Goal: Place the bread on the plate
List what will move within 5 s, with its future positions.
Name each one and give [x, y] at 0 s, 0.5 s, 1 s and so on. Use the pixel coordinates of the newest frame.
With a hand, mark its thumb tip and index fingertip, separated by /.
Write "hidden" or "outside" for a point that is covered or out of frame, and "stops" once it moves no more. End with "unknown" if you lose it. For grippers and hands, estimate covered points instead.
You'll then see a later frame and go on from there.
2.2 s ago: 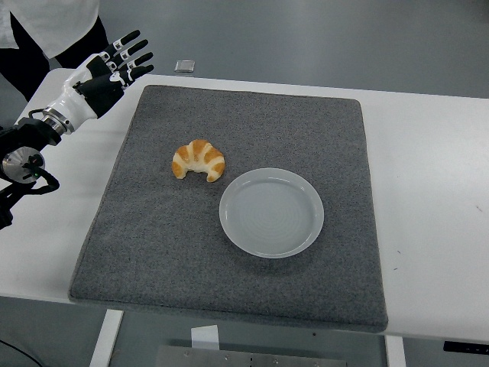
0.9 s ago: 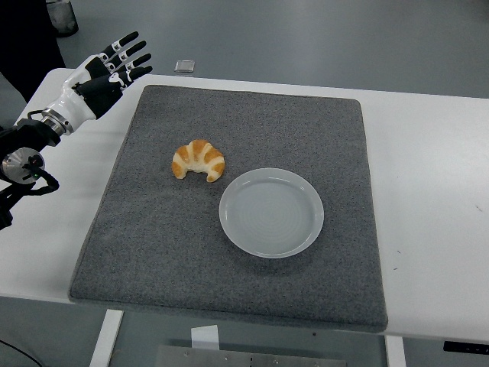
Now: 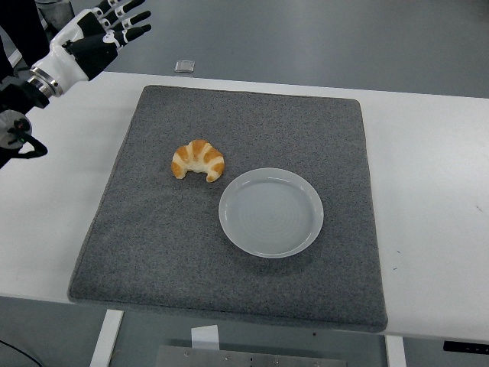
croissant: [198, 158] [198, 158] [198, 158] [198, 158] [198, 158] [198, 158] [198, 158] [197, 157] [197, 154] [191, 140] [168, 99]
black and white robot hand: [151, 27]/[150, 13] [176, 58]/[192, 20] [179, 122]/[212, 63] [183, 155]/[219, 103] [200, 171]/[232, 120] [202, 177]/[229, 128] [203, 177]/[228, 133] [203, 174]/[224, 143] [202, 169]/[219, 150] [195, 155]/[213, 136] [173, 114]/[192, 94]

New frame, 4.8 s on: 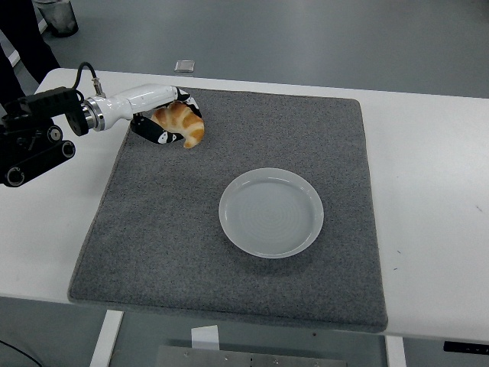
croissant: [179, 122] [152, 61] [192, 48] [265, 98] [294, 165] [278, 207] [276, 209] [273, 211] [271, 208] [272, 203] [273, 201]
black and white robot hand: [183, 137]/[202, 118] [158, 77]/[178, 56] [195, 66]/[220, 44] [265, 114]/[294, 96] [294, 180]/[324, 168] [276, 216]/[304, 205] [275, 219]/[301, 206] [273, 221]/[298, 207] [271, 219]/[297, 204] [272, 217]/[306, 190] [264, 217]/[303, 182]

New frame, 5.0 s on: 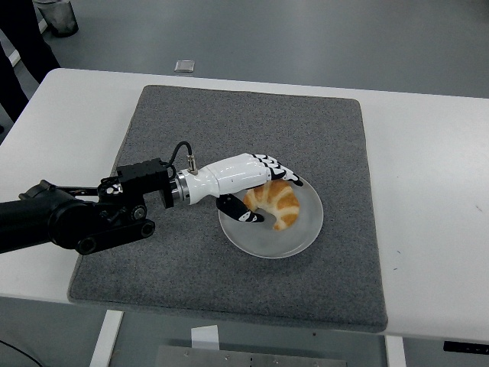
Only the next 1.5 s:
black and white robot hand: [264, 219]/[303, 185] [262, 167]/[293, 112] [237, 88]/[245, 26] [190, 44]/[189, 1]

